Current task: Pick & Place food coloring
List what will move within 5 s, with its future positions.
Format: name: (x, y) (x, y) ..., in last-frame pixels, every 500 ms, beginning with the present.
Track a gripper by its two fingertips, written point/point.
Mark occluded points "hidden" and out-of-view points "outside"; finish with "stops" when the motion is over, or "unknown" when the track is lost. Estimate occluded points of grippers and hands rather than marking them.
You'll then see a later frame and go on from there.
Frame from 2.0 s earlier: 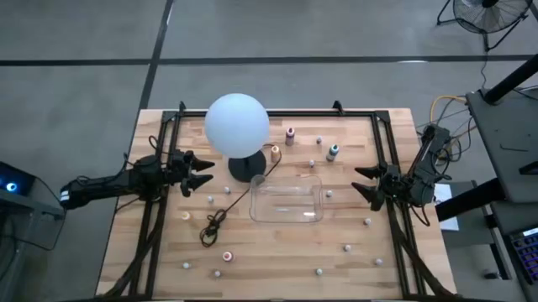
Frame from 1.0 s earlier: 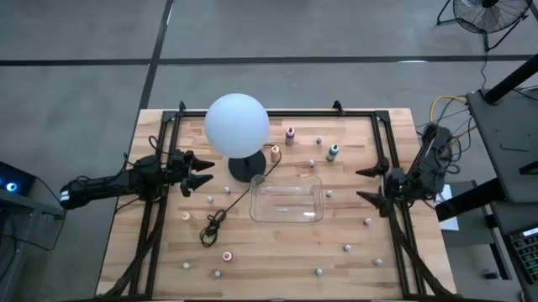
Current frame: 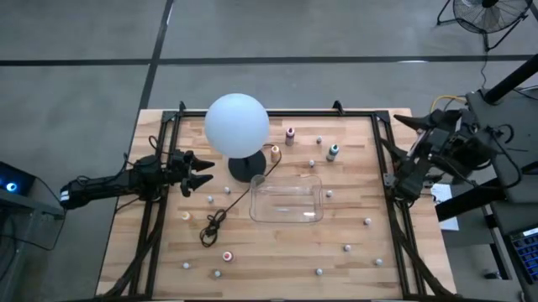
robot's right gripper: (380, 139)/(393, 117) (385, 114)/(404, 95) (378, 87)/(405, 76) (370, 78)/(398, 66) (369, 62)/(398, 53) (352, 49)/(378, 39) (331, 63)/(349, 48) (325, 94)/(337, 80) (318, 112)/(330, 100) (314, 119)/(328, 111) (313, 132)/(329, 127)

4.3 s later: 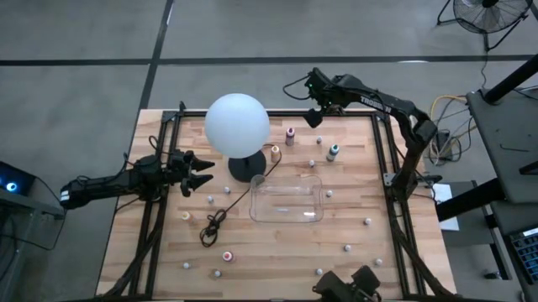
robot's right gripper: (316, 118)/(329, 108) (313, 128)/(328, 122) (313, 138)/(328, 132) (312, 143)/(326, 136) (311, 145)/(324, 138) (311, 144)/(323, 138) (313, 142)/(320, 139) (316, 142)/(319, 140) (316, 137)/(318, 136) (321, 131)/(323, 129) (323, 149)/(324, 146)

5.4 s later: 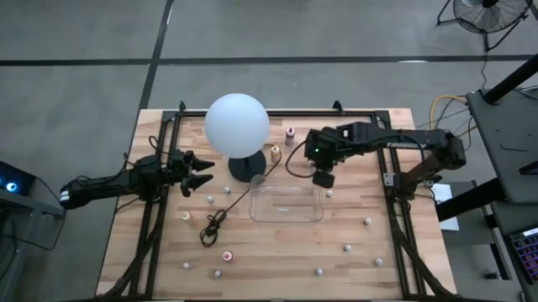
robot's right gripper: (314, 165)/(315, 162) (301, 180)/(302, 177) (300, 187)/(300, 184) (299, 191)/(299, 188) (300, 193)/(300, 190) (299, 193)/(299, 190) (299, 192)/(298, 189) (299, 193)/(298, 188) (299, 191)/(298, 182) (300, 184)/(301, 170) (323, 181)/(324, 166)

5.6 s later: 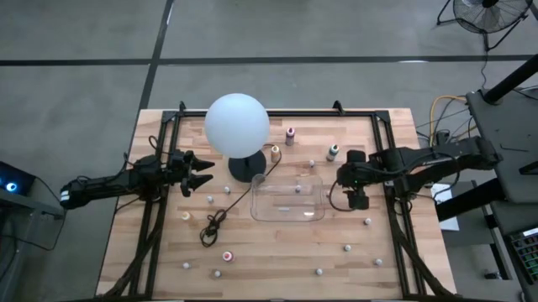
robot's right gripper: (343, 192)/(343, 176) (340, 197)/(339, 182) (339, 199)/(338, 185) (332, 200)/(332, 186) (331, 199)/(332, 185) (329, 200)/(329, 187) (328, 199)/(328, 192) (330, 196)/(330, 194) (334, 192)/(334, 190) (338, 184)/(338, 182) (322, 183)/(322, 181)

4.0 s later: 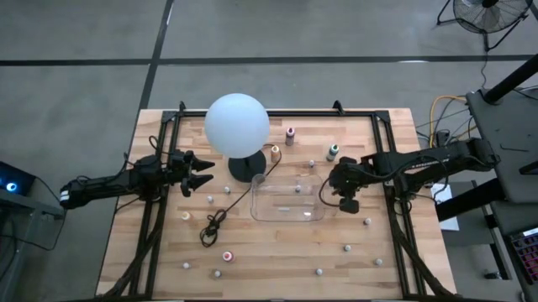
robot's right gripper: (334, 192)/(334, 190) (338, 184)/(338, 182) (322, 183)/(322, 181) (304, 182)/(304, 180) (292, 185)/(292, 183) (290, 188)/(290, 185) (289, 191)/(289, 189) (290, 191)/(289, 189) (291, 193)/(290, 188) (288, 190)/(287, 181) (292, 172)/(294, 159)

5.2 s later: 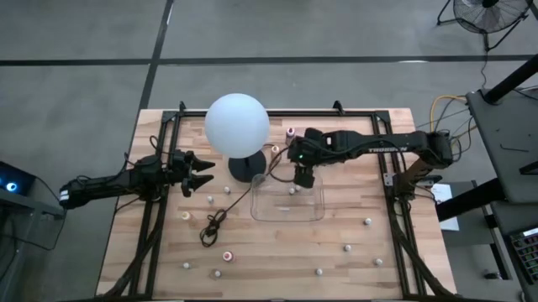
robot's right gripper: (295, 165)/(299, 152) (300, 149)/(308, 138) (303, 156)/(313, 147) (303, 162)/(315, 156) (306, 164)/(317, 158) (305, 165)/(316, 159) (305, 167)/(316, 161) (307, 166)/(313, 163) (307, 164)/(309, 163) (306, 155)/(307, 154) (305, 154)/(307, 152)

